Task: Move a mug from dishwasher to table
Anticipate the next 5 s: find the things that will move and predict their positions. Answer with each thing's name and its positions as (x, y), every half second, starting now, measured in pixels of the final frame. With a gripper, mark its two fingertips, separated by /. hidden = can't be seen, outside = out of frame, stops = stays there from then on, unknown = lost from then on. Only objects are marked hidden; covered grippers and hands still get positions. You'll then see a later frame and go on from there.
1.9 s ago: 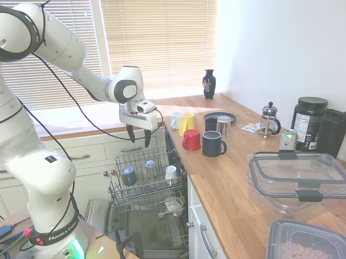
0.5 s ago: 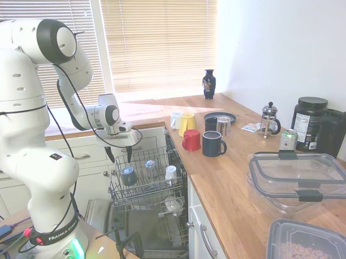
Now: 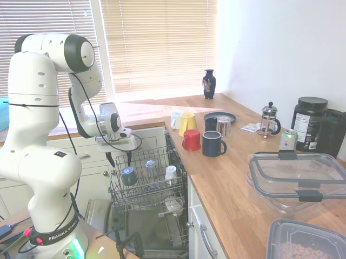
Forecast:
gray-blue mug: (129, 176) (129, 176) (129, 176) (129, 176) (128, 176) (128, 177) (128, 177) (128, 177) (127, 178) (128, 178) (132, 167)
gripper: (130, 165)/(115, 166) (129, 169)/(115, 171) (132, 170)/(117, 172) (134, 174)/(120, 176) (133, 177)/(119, 179) (136, 182)/(122, 183) (137, 184)/(123, 185) (137, 184)/(123, 185) (131, 184)/(124, 185) (128, 184)/(125, 184) (131, 180)/(130, 180)

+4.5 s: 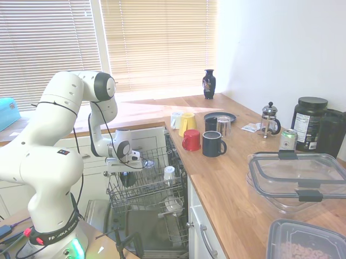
gray-blue mug: (128, 178) (132, 167) (136, 157) (142, 148) (149, 139) (157, 130) (163, 134) (169, 147) (179, 158) (190, 165) (204, 169)
gripper: (128, 184)/(125, 184) (131, 180)/(130, 180) (137, 164)/(135, 164) (143, 144)/(142, 144) (152, 127)/(151, 127) (158, 127)/(157, 127) (160, 144)/(159, 144) (163, 155)/(162, 155) (175, 164)/(174, 163) (184, 172)/(183, 171) (201, 175)/(199, 175)

